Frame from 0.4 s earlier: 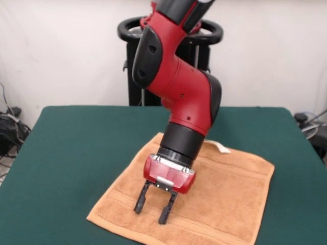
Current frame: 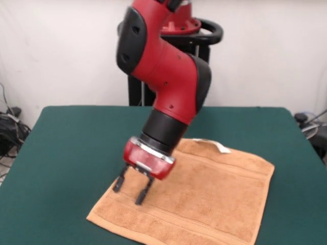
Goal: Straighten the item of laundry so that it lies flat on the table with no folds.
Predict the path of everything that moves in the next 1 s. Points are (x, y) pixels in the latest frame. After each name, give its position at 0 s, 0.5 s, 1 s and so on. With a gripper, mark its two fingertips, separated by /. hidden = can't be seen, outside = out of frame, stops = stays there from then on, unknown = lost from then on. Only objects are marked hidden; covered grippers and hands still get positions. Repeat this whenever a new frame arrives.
gripper: (138, 204)/(123, 196) (121, 181)/(106, 171) (128, 180)/(114, 171)

